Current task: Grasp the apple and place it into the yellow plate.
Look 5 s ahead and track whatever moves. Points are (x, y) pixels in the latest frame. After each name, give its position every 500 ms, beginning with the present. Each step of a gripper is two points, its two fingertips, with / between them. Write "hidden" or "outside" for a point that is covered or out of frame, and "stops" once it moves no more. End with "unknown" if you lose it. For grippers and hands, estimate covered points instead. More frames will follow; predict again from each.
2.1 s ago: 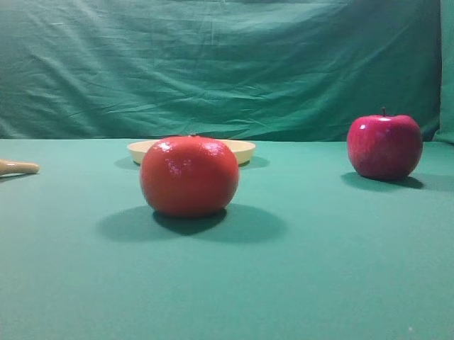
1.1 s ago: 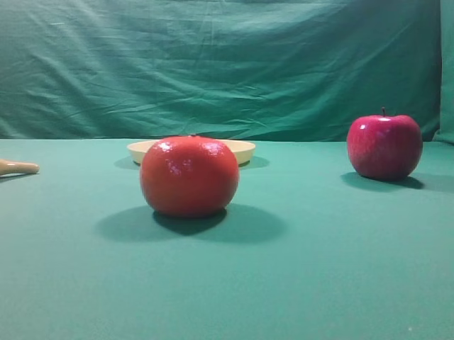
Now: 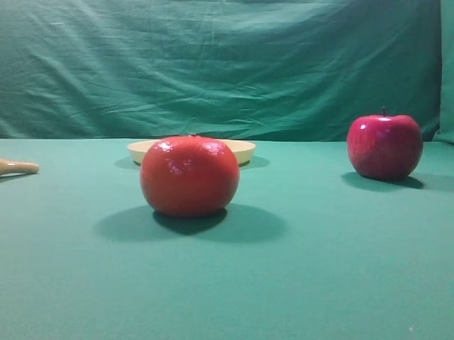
red apple: (384, 147) (384, 147) (384, 147) (384, 147) (384, 147) (384, 147) (381, 147) (369, 138) (319, 62) (249, 88) (212, 120)
black robot gripper: outside outside outside outside (395, 63)/(433, 65) (366, 85)/(436, 86) (340, 131)/(404, 124) (336, 132)/(390, 119) (291, 56)/(342, 46) (223, 82)/(272, 73) (186, 116)/(234, 108)

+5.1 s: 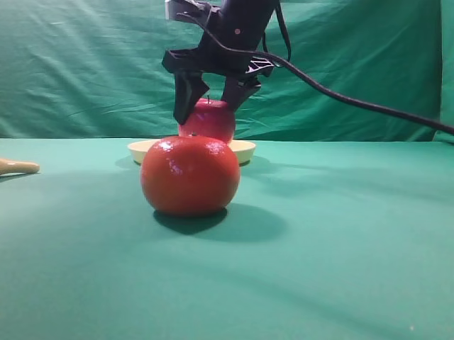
red apple: (206, 125) (206, 134) (205, 135) stops
black robot gripper: (180, 122)/(228, 113) (175, 122)/(231, 117) (201, 42)/(242, 41) outside outside outside outside outside outside outside outside

